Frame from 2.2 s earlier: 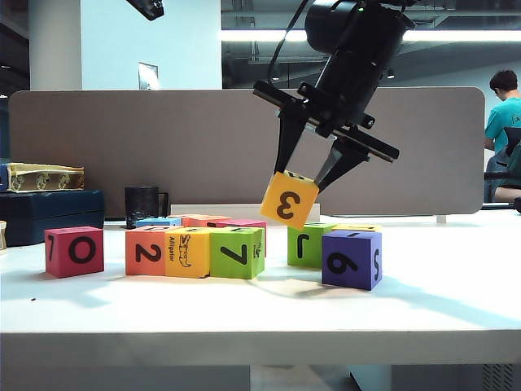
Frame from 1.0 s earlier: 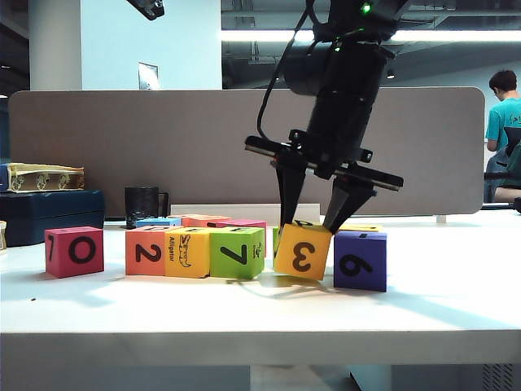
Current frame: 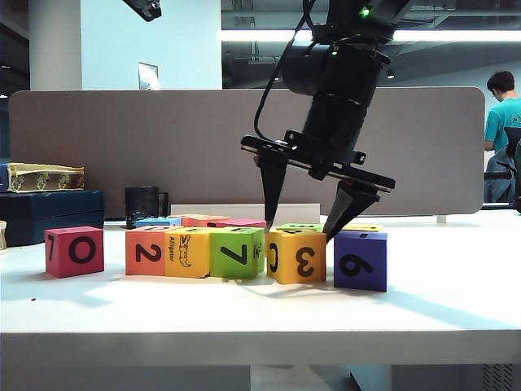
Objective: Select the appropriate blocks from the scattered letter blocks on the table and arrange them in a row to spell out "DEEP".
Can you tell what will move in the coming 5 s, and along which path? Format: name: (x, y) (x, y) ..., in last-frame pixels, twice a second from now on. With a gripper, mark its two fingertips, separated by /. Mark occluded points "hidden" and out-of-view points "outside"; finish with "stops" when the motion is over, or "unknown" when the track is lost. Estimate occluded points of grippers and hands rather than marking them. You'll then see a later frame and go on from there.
yellow block with 3: (296, 256) (296, 256) (296, 256) (296, 256) (296, 256) (296, 256) (296, 256) (296, 256) (294, 256) (284, 257) (283, 257)
purple block with 6: (360, 261) (360, 261) (360, 261) (360, 261) (360, 261) (360, 261) (353, 252) (366, 246) stops
robot's right gripper: (267, 235)/(319, 249) (262, 200)/(311, 215) (325, 203)/(334, 204) (331, 216)/(331, 216) (343, 223)/(343, 223) (366, 265)/(367, 265) (357, 258)/(357, 258) (374, 269)/(374, 269) (341, 272)/(342, 272) (312, 269)/(313, 269) (321, 281)/(322, 281)

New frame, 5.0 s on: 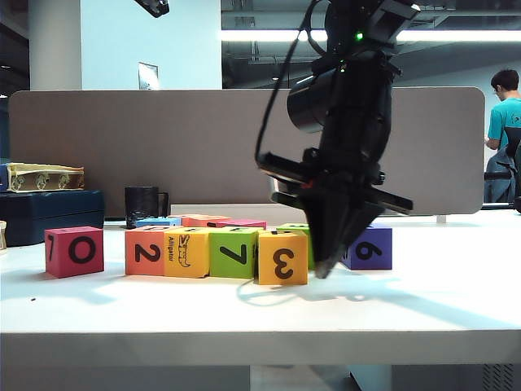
yellow block with 3: (282, 257) (281, 255) (278, 251) stops
green letter block: (298, 247) (298, 246) (299, 246) (299, 245) (300, 243) (300, 243) (300, 243) (298, 242) (288, 238) (277, 234) (275, 233)
robot's left gripper: (159, 15)/(166, 12) (161, 14)/(168, 11) (161, 14)/(168, 11) (164, 12)/(170, 9) (164, 12)/(171, 9) (164, 12)/(171, 9) (167, 9)/(174, 6) (166, 10)/(173, 7) (169, 5)/(172, 4) stops
robot's right gripper: (320, 280)/(321, 280) (287, 265)/(288, 265) (277, 257)/(277, 257) (273, 253)/(273, 253) (276, 274)/(277, 274) (279, 274)/(279, 274) (280, 219)/(280, 219) (324, 206)/(324, 206) (320, 242)/(321, 242) (294, 243)/(295, 243) (288, 209)/(289, 209)

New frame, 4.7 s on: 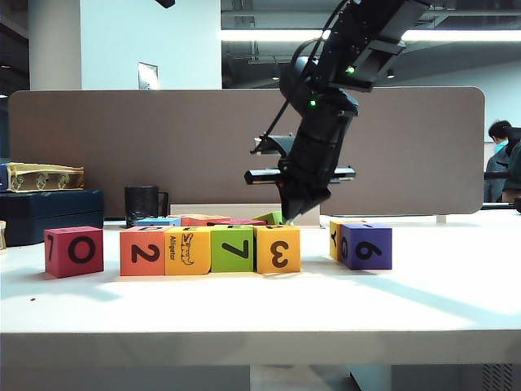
pink letter block: (239, 239) (239, 239) (239, 239) (239, 239) (237, 239) (239, 237) (240, 238) (240, 239) (231, 234) stops
robot's left gripper: (169, 5)/(172, 4) (169, 5)/(172, 4) (169, 5)/(172, 4) (169, 5)/(172, 4) (168, 5)/(172, 4) (169, 5)/(172, 4) (169, 5)/(172, 4) (168, 6)/(171, 4) (166, 7)/(169, 6) (152, 12)/(155, 11) (86, 28)/(89, 27)
robot's right gripper: (285, 225)/(285, 225) (275, 205)/(275, 205) (264, 210)/(265, 210) (264, 226)/(264, 226) (257, 224)/(258, 224) (264, 227)/(265, 227) (265, 217)/(266, 217) (267, 217)/(267, 217) (258, 226)/(258, 226) (227, 201)/(227, 201) (245, 120)/(245, 120)

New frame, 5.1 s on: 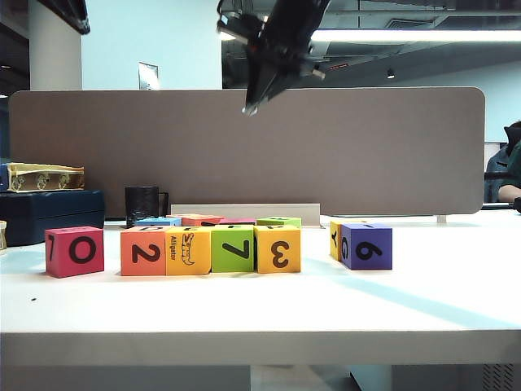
crimson block with O: (74, 252) (74, 252) (71, 252) (36, 258) stops
robot's left gripper: (85, 34)/(88, 33) (107, 139)/(111, 138) (110, 229)/(113, 228) (67, 241)/(70, 241) (122, 175)/(125, 174) (127, 49)/(130, 47) (133, 48)/(136, 45) (133, 48)/(136, 45) (133, 48)/(136, 45) (135, 22)/(138, 20) (97, 89)/(101, 89)
robot's right gripper: (248, 111)/(248, 111) (228, 58)/(229, 58) (203, 44)/(203, 45) (214, 51)/(214, 51) (279, 71)/(280, 71) stops

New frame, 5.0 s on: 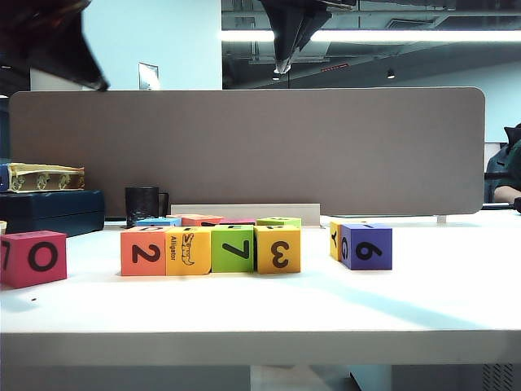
robot's left gripper: (96, 90)/(100, 89) outside outside outside stops
robot's right gripper: (282, 72)/(282, 72) (282, 72)/(282, 72) (281, 73)/(282, 73) (281, 73)/(282, 73) (281, 73)/(281, 73) (281, 73)/(281, 73) (283, 45)/(284, 45) (430, 23)/(431, 23) outside outside outside

